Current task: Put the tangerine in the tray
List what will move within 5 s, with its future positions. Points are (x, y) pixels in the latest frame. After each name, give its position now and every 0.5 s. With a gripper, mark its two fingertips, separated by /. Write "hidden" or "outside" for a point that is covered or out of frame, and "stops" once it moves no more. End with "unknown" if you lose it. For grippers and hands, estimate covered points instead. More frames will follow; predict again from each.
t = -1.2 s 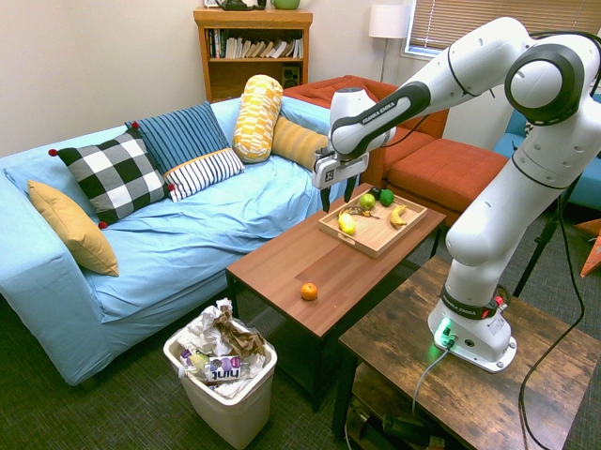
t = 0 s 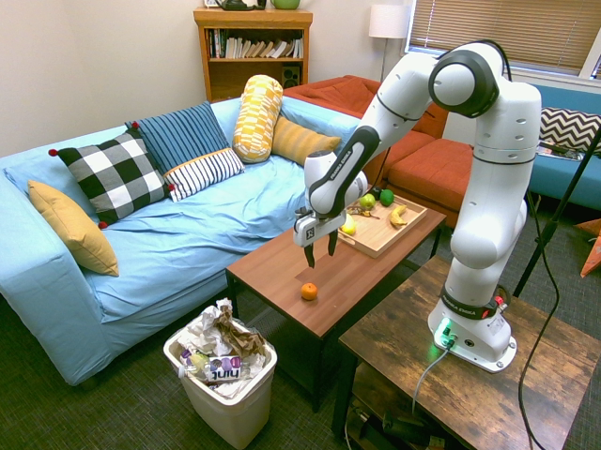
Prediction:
orange tangerine: (309, 292) (309, 292) (309, 292) (310, 292) (313, 263) (339, 216) (365, 201) (372, 212) (374, 226) stops
robot gripper: (312, 267)/(332, 255) (302, 288)/(322, 274) (300, 297)/(318, 284) (304, 298)/(317, 288) (309, 270)/(319, 261) (333, 222)/(345, 215) (360, 206)/(371, 202) (368, 217)/(379, 213) (369, 230)/(381, 226) stops

